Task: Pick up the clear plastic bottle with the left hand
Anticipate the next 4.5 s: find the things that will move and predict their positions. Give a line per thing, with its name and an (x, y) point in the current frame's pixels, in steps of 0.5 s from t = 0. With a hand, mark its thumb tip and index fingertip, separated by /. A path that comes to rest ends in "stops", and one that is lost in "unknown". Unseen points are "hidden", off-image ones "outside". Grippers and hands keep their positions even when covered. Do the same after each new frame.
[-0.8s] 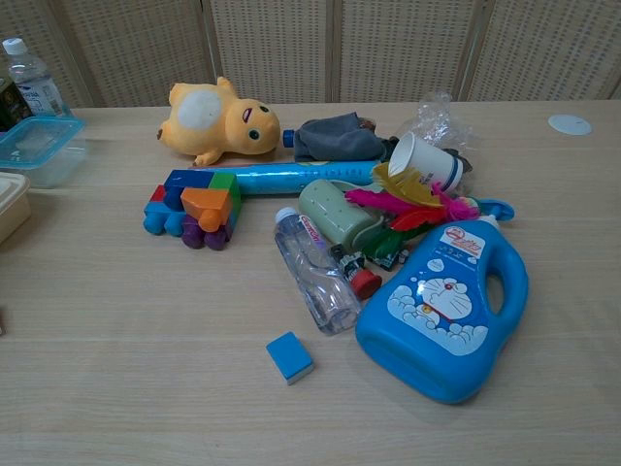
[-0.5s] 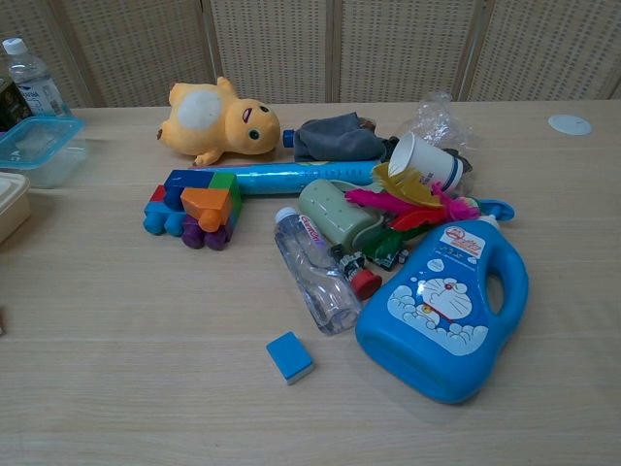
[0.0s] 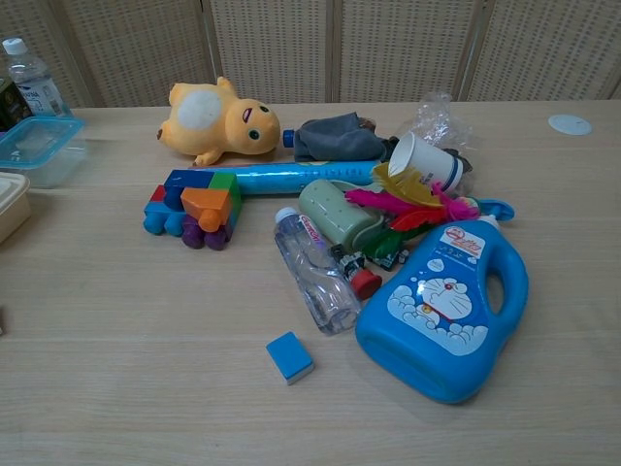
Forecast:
clear plastic bottle: (315, 273) (315, 273) (315, 273) (315, 273) (315, 273) (309, 277) (298, 284) (285, 287) (266, 202) hidden
robot hand: outside (135, 242)/(240, 151) (223, 279)/(317, 204) (265, 295)/(353, 234) (276, 305)/(356, 257) (272, 310)/(344, 258) (274, 314)/(327, 267) (272, 313)/(314, 271) (264, 231)/(300, 178) outside

